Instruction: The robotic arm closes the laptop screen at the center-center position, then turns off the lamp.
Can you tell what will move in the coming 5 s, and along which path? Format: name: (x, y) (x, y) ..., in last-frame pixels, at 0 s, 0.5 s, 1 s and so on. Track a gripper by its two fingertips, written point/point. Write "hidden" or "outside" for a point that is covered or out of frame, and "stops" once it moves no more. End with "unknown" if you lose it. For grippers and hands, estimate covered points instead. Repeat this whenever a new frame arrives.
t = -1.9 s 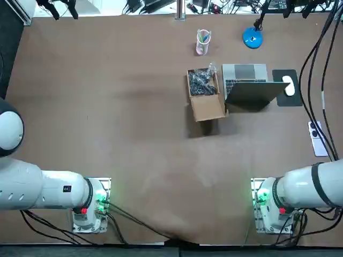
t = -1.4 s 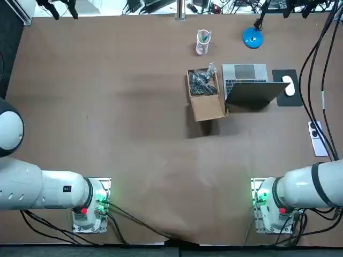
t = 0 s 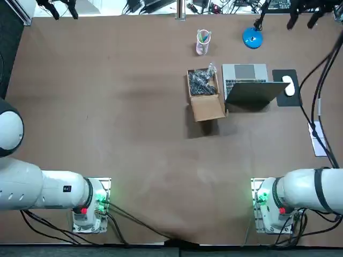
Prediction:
right gripper: (289, 29)/(310, 28) (285, 51)/(305, 50) (281, 73)/(301, 73) (281, 79)/(290, 79) (277, 86)/(280, 86) (269, 93)/(272, 93) (263, 97)/(267, 97) (260, 94)/(263, 94) (258, 85)/(261, 85) (254, 72)/(258, 72) (250, 64)/(253, 64)

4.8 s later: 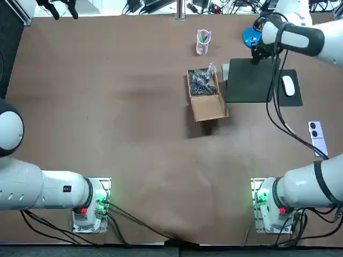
right gripper: (252, 64)/(256, 64) (248, 64)/(251, 64) (245, 64)/(249, 64) (247, 53)/(250, 53) (249, 42)/(255, 43) (252, 40)/(255, 41) (251, 40)/(254, 40) (250, 39)/(253, 40) (249, 39)/(252, 40) (249, 40)/(252, 41) (250, 42)/(253, 42)

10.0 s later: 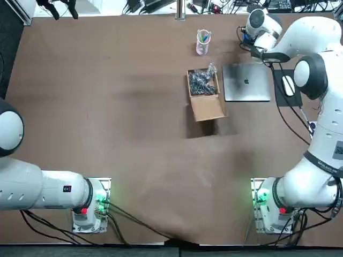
right gripper: (251, 40)/(254, 40) (252, 40)/(255, 40) (252, 36)/(255, 37) (253, 32)/(256, 33) (249, 35)/(255, 36) (244, 39)/(254, 40) (239, 43)/(253, 44) (249, 38)/(266, 39) (263, 32)/(281, 32) (277, 26)/(297, 25) (281, 25)/(301, 25)

